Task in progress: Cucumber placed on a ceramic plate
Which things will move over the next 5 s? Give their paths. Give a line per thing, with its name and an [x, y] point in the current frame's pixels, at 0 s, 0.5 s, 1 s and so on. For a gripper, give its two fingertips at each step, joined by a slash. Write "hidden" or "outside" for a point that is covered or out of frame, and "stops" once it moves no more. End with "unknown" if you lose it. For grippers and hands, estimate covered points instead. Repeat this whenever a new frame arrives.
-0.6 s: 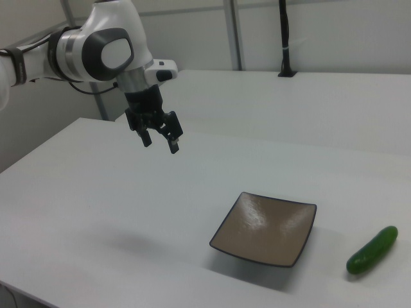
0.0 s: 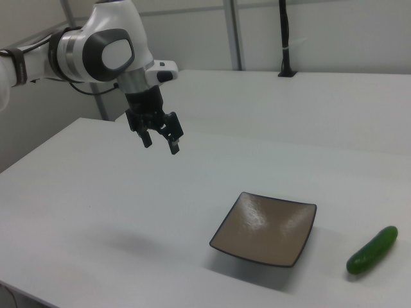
green cucumber: [373, 251] [373, 251] [373, 251] [373, 251] [373, 251] [373, 251] [373, 251] [371, 250] [372, 243] [365, 222] [304, 214]
gripper: [176, 153]/[151, 147] [178, 154]/[153, 148] [209, 157]/[182, 150] [279, 178]/[252, 165] [343, 203]/[314, 187] [379, 245]/[348, 226] [383, 259]/[353, 242] [382, 261]/[357, 248] [380, 259]/[364, 250] [382, 219]/[366, 211] [304, 205]/[290, 199]

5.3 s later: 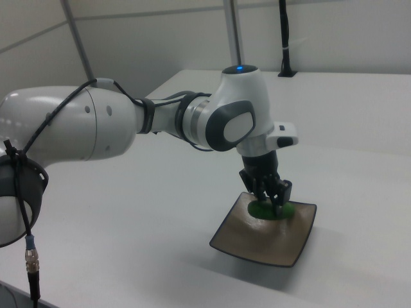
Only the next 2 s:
green cucumber: [271, 210] [269, 224] [268, 232] stops
gripper: [280, 216]/[266, 210] [286, 215]/[258, 204] [250, 184]/[226, 174] [186, 156]/[163, 148] [176, 148]/[151, 143]

